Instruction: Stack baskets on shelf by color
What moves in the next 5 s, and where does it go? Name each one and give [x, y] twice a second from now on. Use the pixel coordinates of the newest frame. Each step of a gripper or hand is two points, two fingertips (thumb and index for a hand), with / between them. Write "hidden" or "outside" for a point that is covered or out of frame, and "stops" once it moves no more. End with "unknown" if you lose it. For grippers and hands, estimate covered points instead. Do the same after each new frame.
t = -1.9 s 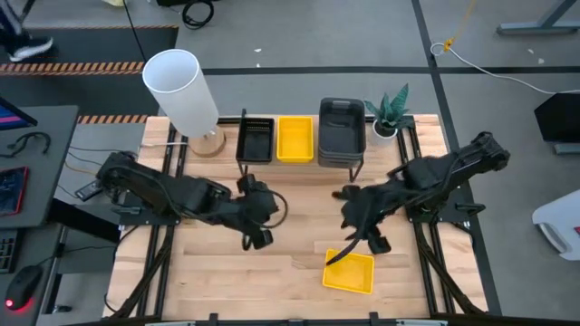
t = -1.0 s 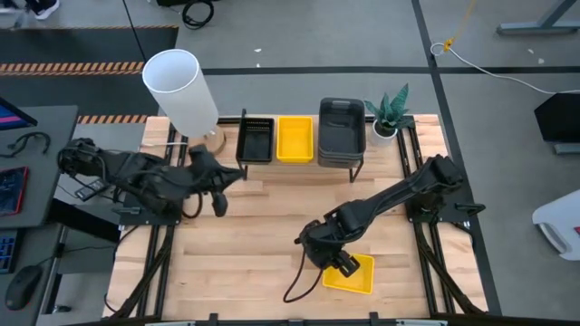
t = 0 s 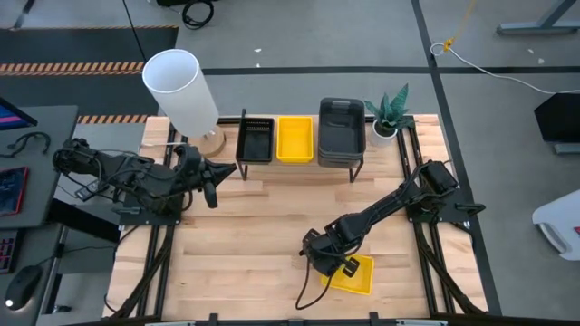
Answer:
yellow plastic basket: [347, 272] [312, 224] [286, 181] [291, 156] [297, 130] [299, 130] [297, 131] [296, 136] stops
robot's left gripper: [236, 166]/[236, 166] [234, 161]/[234, 161] [218, 162]/[218, 162] [219, 174]/[219, 174] [222, 179]/[222, 179] [221, 176]/[221, 176] [219, 174]/[219, 174] [219, 173]/[219, 173] [220, 173]/[219, 174] [224, 178]/[224, 178] [227, 177]/[227, 177]
robot's right gripper: [328, 266]/[321, 261] [311, 243]/[311, 243] [286, 149]/[286, 149] [299, 110]/[299, 110] [303, 110]/[303, 110] [306, 111]/[306, 109] [305, 105]/[307, 99] [302, 111]/[303, 105] [297, 93]/[299, 87] [282, 124]/[282, 120] [288, 148]/[288, 146]

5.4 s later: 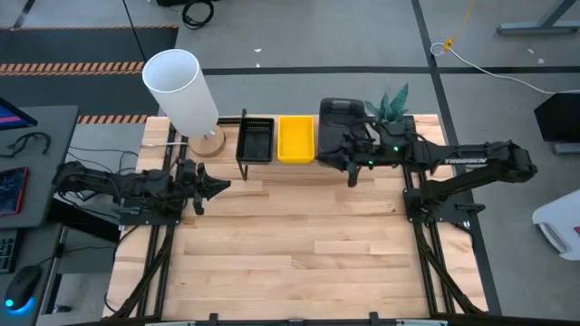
stack of gray baskets: [342, 132] [342, 133] [340, 145] [340, 135] stops
robot's left gripper: [231, 183]/[231, 183] [230, 182]/[230, 182] [227, 171]/[227, 171] [224, 168]/[224, 169] [225, 173]/[225, 173] [225, 170]/[225, 170] [226, 170]/[226, 170] [230, 179]/[230, 180] [232, 188]/[232, 189] stops
robot's right gripper: [314, 155]/[314, 154] [330, 160]/[330, 159] [345, 167]/[345, 167] [343, 152]/[343, 152] [357, 150]/[357, 149] [362, 186]/[362, 186] [356, 192]/[356, 192] [356, 193]/[355, 193] [353, 199]/[353, 199] stops

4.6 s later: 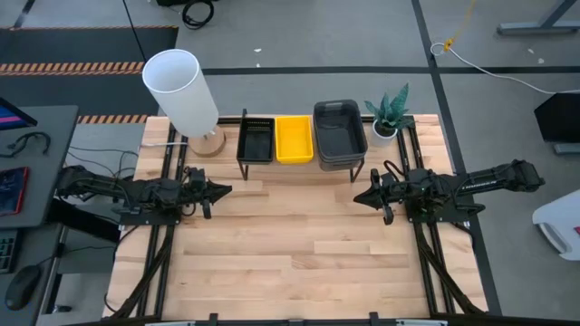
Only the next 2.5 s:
human hand: outside outside [5, 295]/[40, 273] [4, 290]/[33, 270] [3, 286]/[26, 267] [2, 282]/[20, 264]

